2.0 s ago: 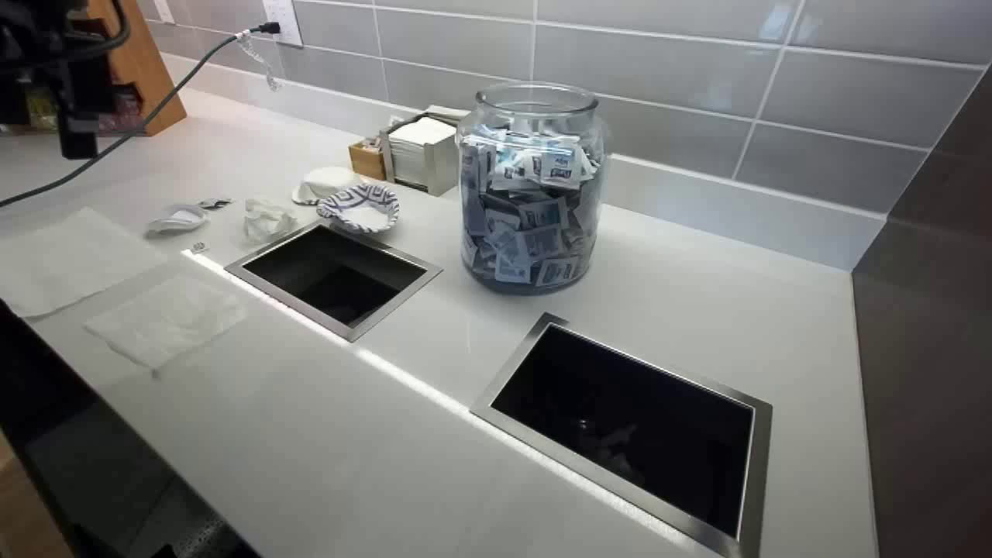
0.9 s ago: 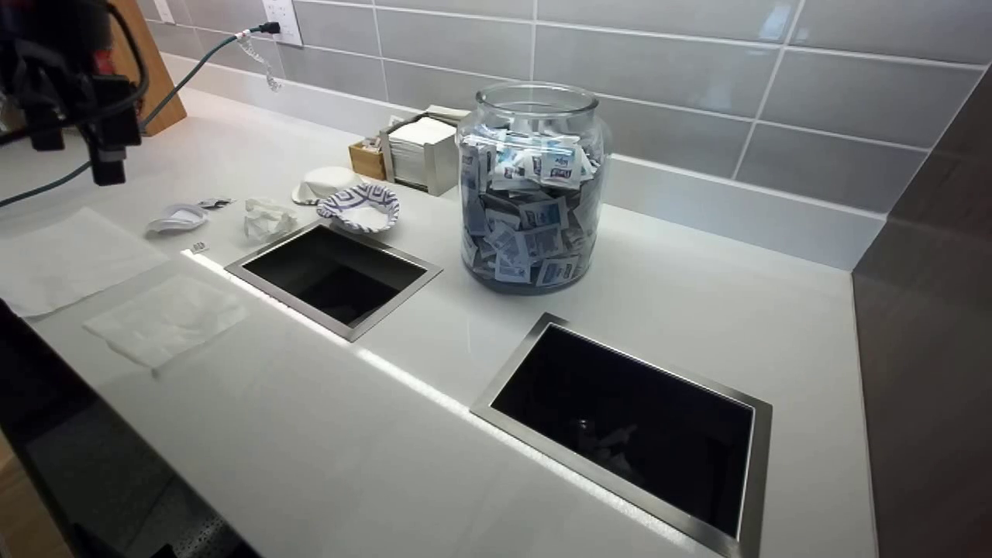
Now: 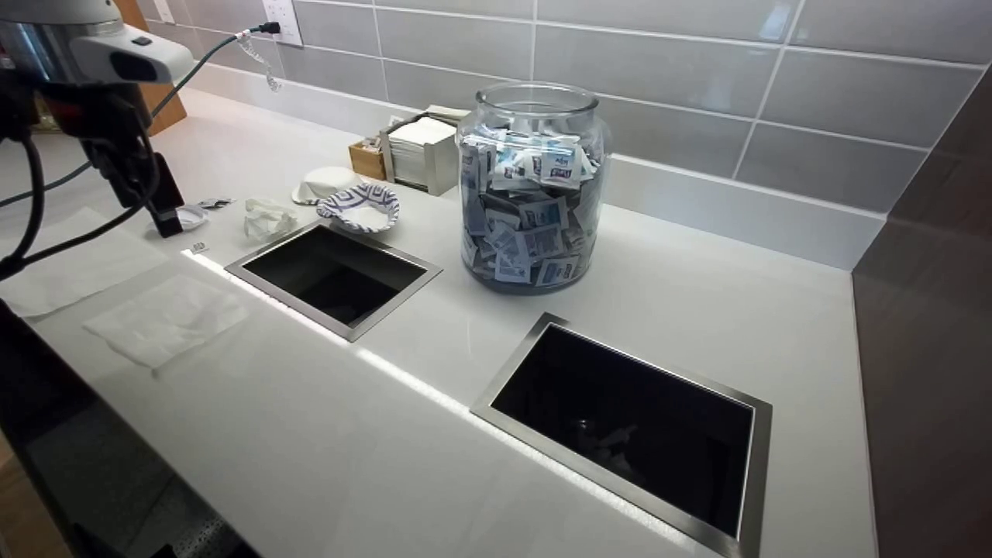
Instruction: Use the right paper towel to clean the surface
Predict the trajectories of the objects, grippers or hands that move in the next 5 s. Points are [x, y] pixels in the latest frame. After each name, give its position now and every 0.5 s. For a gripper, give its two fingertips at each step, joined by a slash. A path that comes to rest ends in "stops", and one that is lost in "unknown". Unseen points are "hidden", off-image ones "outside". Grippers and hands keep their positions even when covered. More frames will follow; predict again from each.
white paper towel: [166, 321] [166, 321] [166, 321] [166, 321] [166, 321] [168, 319] [179, 313] [197, 304] [216, 296] [232, 305] [246, 323]
gripper: [173, 234]/[136, 208] [174, 253]/[142, 225] [178, 290]/[148, 261] [191, 318]/[162, 288] [196, 329]/[170, 302] [191, 317]/[181, 308] [211, 300]/[208, 298] [224, 279]/[220, 276] [238, 287]/[234, 284] [254, 300]/[251, 298] [271, 318]/[268, 315]

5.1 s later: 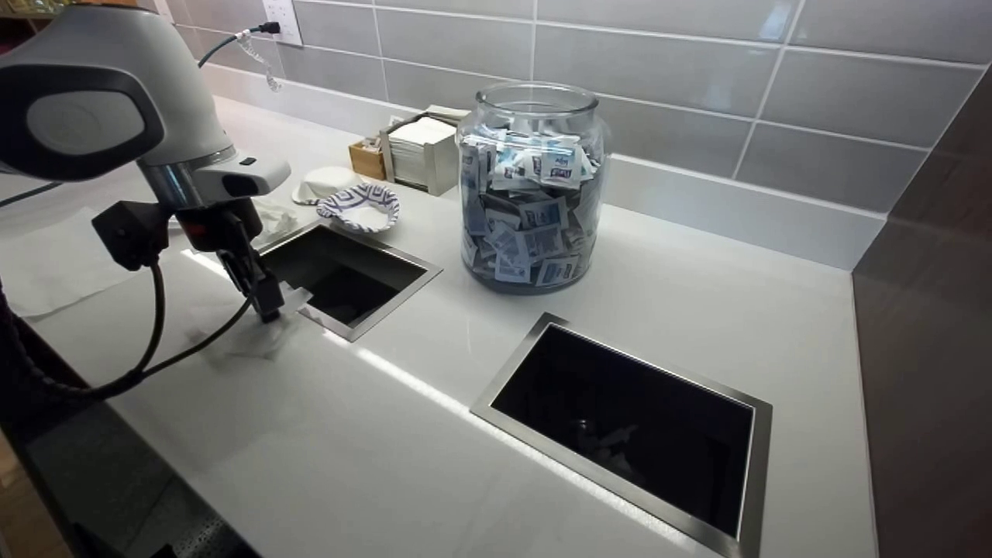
white paper towel: [248, 325] [240, 308] [198, 278] [193, 281] [204, 289] [220, 299] [242, 318] [242, 319] [221, 297] [201, 286] [202, 292]
gripper: [274, 321]/[271, 319] [267, 303]/[264, 300] [221, 262]/[218, 258] [215, 271]/[212, 267] [216, 287]/[213, 283] [243, 294]/[240, 291] [264, 313]/[261, 310] [277, 330]/[275, 327] [248, 291]/[245, 287] [221, 272]/[218, 269] [221, 287]/[218, 284]

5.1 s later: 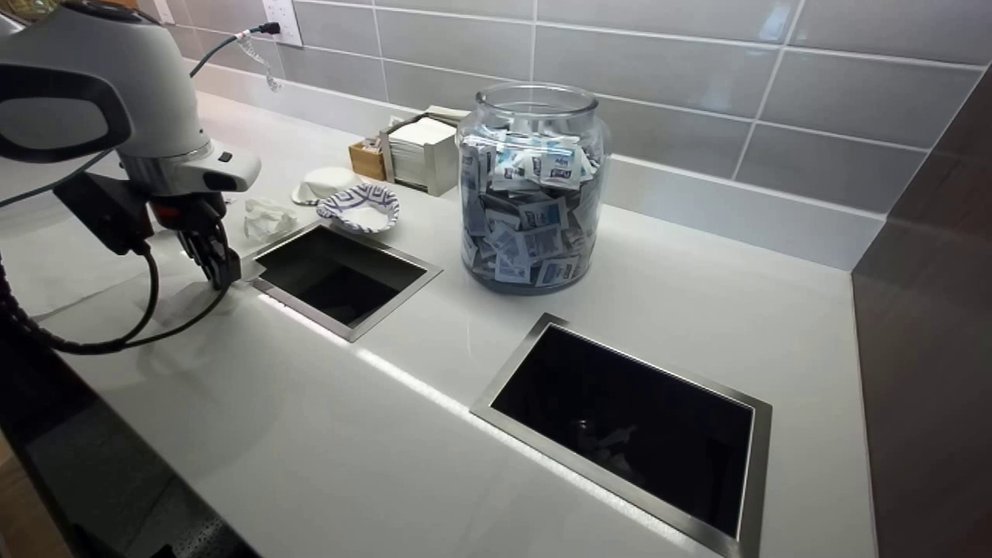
white paper towel: [203, 293] [218, 298] [236, 312] [247, 325] [243, 314] [222, 283] [202, 280] [213, 291] [232, 304] [245, 310] [254, 292]
gripper: [224, 288]/[220, 285] [242, 295]/[238, 292] [259, 308]/[256, 305] [274, 326]/[271, 324] [269, 310]/[266, 307] [247, 267]/[243, 265] [222, 266]/[219, 263] [230, 286]/[226, 283] [256, 300]/[252, 297] [270, 313]/[267, 311] [279, 280]/[275, 278]

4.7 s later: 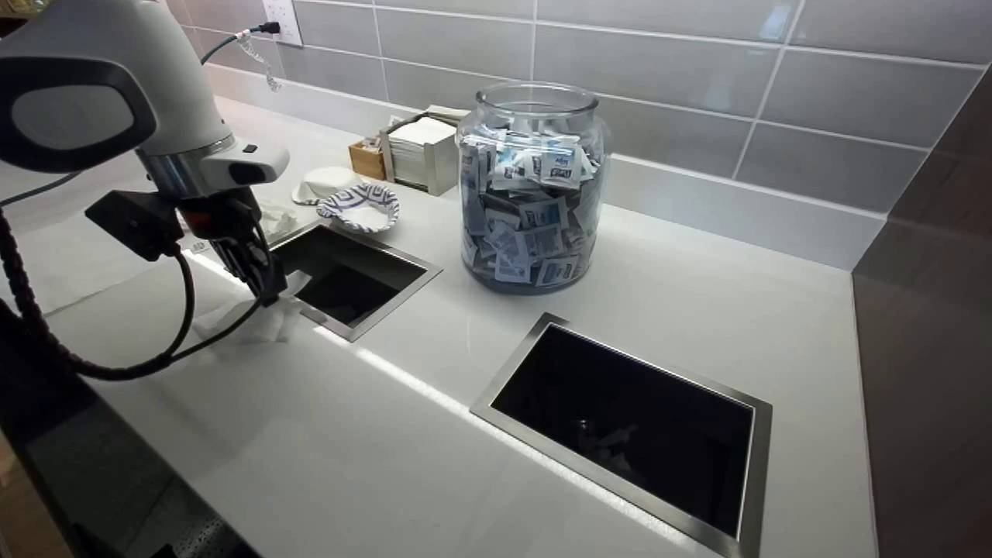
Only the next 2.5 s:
white paper towel: [248, 312] [259, 274] [278, 253] [302, 240] hidden hidden
gripper: [273, 306]/[269, 304] [282, 256]/[278, 254] [295, 233]/[291, 231] [315, 221]/[305, 216] [332, 223]/[301, 210] [331, 213]/[295, 199]

